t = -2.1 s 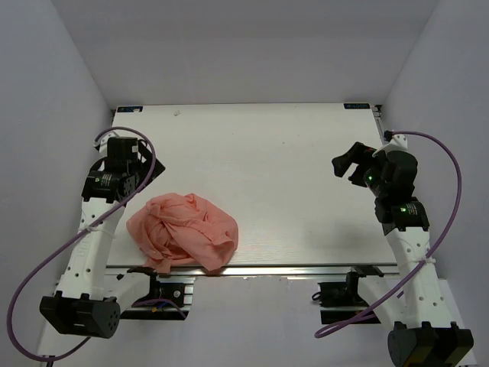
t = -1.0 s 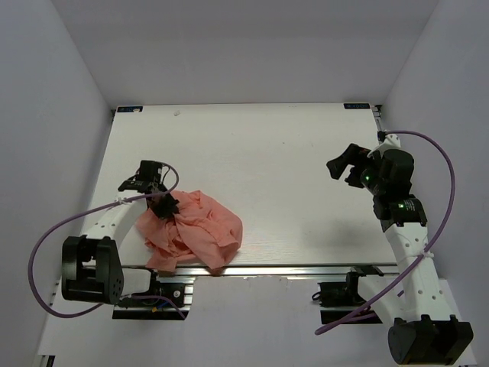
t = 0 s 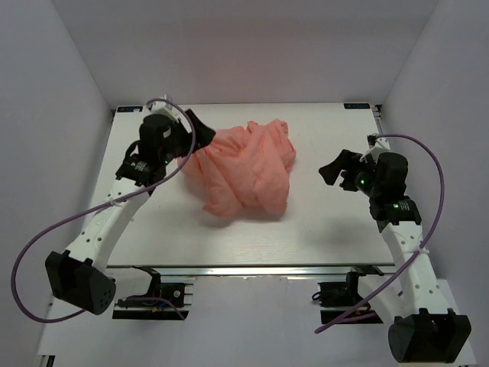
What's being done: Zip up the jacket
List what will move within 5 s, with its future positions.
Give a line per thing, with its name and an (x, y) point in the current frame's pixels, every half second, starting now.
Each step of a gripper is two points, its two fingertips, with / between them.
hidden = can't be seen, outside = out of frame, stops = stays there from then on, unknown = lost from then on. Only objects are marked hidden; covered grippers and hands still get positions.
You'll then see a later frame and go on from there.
salmon pink jacket: (241, 167) (235, 187) (235, 187) (235, 186) (236, 183) (245, 185) (254, 188) (262, 190) stops
robot's left gripper: (193, 140)/(214, 131) (171, 170)/(193, 157) (199, 126)/(219, 123) (225, 141)/(239, 142) (227, 131)/(227, 131) (133, 69)/(133, 69) (136, 109)/(136, 109) (142, 139)/(142, 139) (138, 140)/(160, 129) (213, 111)/(233, 117) (226, 142)/(240, 148)
robot's right gripper: (321, 169)/(341, 172) (292, 178)/(314, 177) (268, 121)/(290, 119) (269, 139)/(274, 139) (273, 104)/(273, 104) (324, 64)/(324, 64) (344, 114)/(344, 114) (357, 134)/(357, 134) (350, 150)/(373, 158) (308, 148)/(329, 145) (299, 158)/(316, 155)

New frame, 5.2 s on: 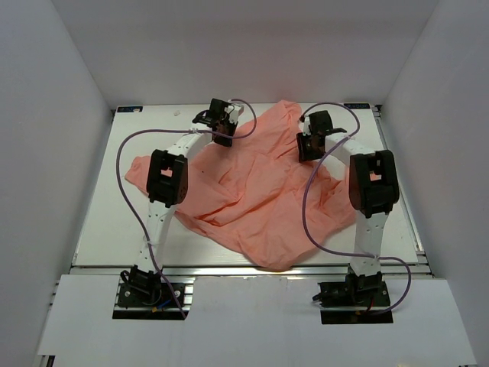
salmon pink jacket: (260, 190) (258, 183) (258, 182) (258, 182) (258, 183) (257, 152) (256, 80) (251, 122) (262, 184) (266, 197) (259, 195)
robot's left gripper: (231, 145)/(231, 145) (226, 121)/(238, 125) (213, 122)/(232, 129) (220, 138)/(226, 140) (212, 137)/(227, 142) (221, 139)/(221, 139) (189, 23)/(189, 23) (202, 140)/(206, 140) (199, 185)/(218, 184) (209, 153)/(231, 150) (222, 157)/(231, 156)
robot's right gripper: (300, 160)/(307, 159) (299, 129)/(299, 129) (302, 130)/(302, 130) (303, 133)/(303, 133) (303, 134)/(303, 134) (301, 133)/(301, 133) (314, 13)/(314, 13) (300, 146)/(301, 146) (325, 167)/(349, 173) (319, 193)/(341, 201) (316, 212)/(338, 219)

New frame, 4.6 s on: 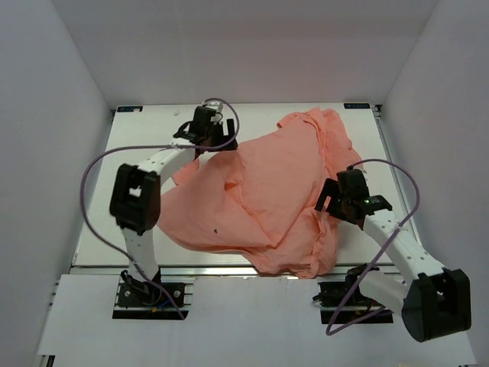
salmon pink jacket: (266, 197) (257, 195) (247, 192) (243, 190) (243, 190) (240, 190) (241, 193) (241, 195) (241, 195) (241, 195) (241, 190)
robot's left gripper: (215, 147)/(236, 145) (222, 162)/(223, 162) (202, 213)/(202, 213) (195, 196)/(220, 190) (196, 141)/(218, 137) (191, 158)/(212, 155) (189, 199)/(212, 194) (213, 190)/(237, 188) (199, 169)/(223, 164) (191, 195)/(213, 190) (186, 191)/(208, 185)
robot's right gripper: (318, 206)/(340, 215) (315, 204)/(335, 210) (294, 156)/(309, 155) (291, 121)/(312, 116) (297, 183)/(319, 184) (294, 186)/(316, 188) (295, 142)/(315, 146) (297, 128)/(316, 129) (297, 195)/(319, 198) (298, 191)/(316, 195) (312, 180)/(312, 180)

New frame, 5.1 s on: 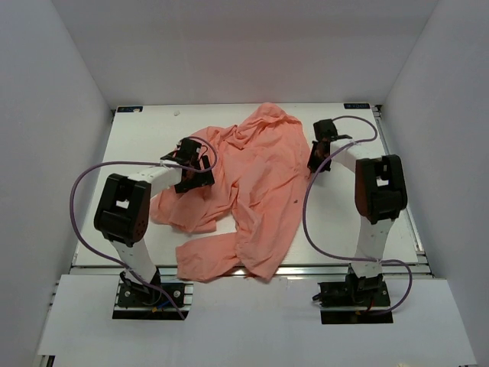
salmon pink jacket: (241, 189) (260, 178) (264, 175) (264, 175) (264, 174) (254, 177) (251, 179) (251, 180) (255, 175) (258, 174) (259, 174)
robot's left gripper: (189, 190)/(210, 184) (198, 188)/(219, 182) (199, 173)/(220, 167) (193, 190)/(214, 181) (186, 191)/(208, 181) (175, 195)/(195, 181) (170, 201)/(191, 187) (196, 199)/(215, 189) (202, 207)/(221, 199) (204, 194)/(223, 188) (205, 211)/(224, 204)
robot's right gripper: (313, 171)/(313, 171) (333, 120)/(333, 120) (335, 154)/(351, 159) (328, 213)/(340, 220) (337, 214)/(337, 214) (265, 174)/(265, 174) (242, 233)/(260, 218) (271, 241)/(291, 236) (293, 205)/(313, 209) (303, 177)/(325, 180) (282, 156)/(301, 158)

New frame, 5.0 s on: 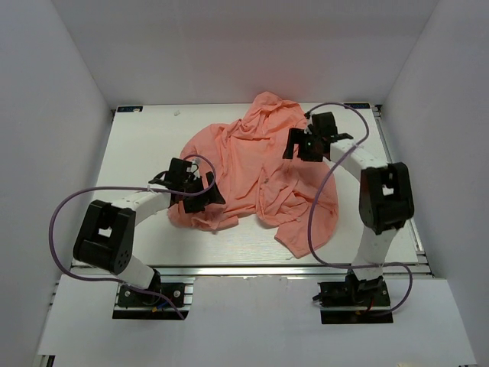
salmon pink jacket: (259, 174) (258, 175) (255, 180) (241, 180) (241, 180) (241, 180) (241, 180) (241, 180) (241, 180) (242, 179) (247, 169)
robot's left gripper: (205, 209)/(224, 202) (204, 213)/(223, 206) (204, 222)/(224, 215) (199, 227)/(220, 220) (192, 216)/(213, 205) (184, 201)/(204, 188) (182, 205)/(203, 192) (185, 204)/(207, 193) (191, 205)/(213, 196) (199, 214)/(219, 206) (207, 201)/(226, 192)
robot's right gripper: (284, 157)/(303, 159) (278, 153)/(280, 153) (261, 146)/(261, 146) (238, 129)/(254, 133) (239, 160)/(261, 159) (246, 174)/(260, 176) (250, 171)/(250, 171) (252, 207)/(253, 206) (242, 224)/(251, 211) (263, 232)/(279, 224) (284, 202)/(301, 202)

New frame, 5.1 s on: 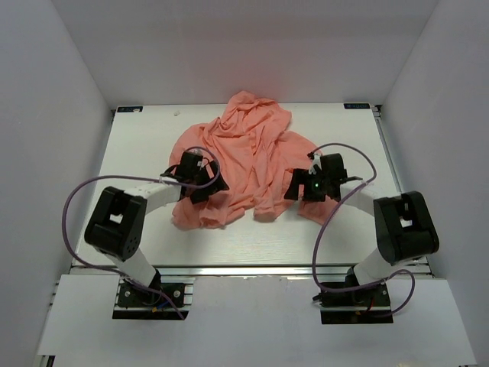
robot's left gripper: (207, 197)/(227, 188) (199, 175)/(220, 166) (190, 200)/(212, 191) (189, 202)/(211, 193) (189, 201)/(211, 193) (189, 201)/(211, 193) (189, 202)/(211, 193) (187, 201)/(209, 192) (187, 202)/(209, 193) (199, 210)/(222, 205) (201, 216)/(223, 214)
robot's right gripper: (286, 197)/(303, 198) (283, 184)/(304, 180) (239, 216)/(257, 206) (257, 222)/(277, 214) (257, 199)/(278, 190) (253, 203)/(271, 197) (261, 206)/(271, 204) (260, 207)/(274, 205) (266, 202)/(266, 202) (263, 205)/(263, 205) (265, 208)/(265, 208)

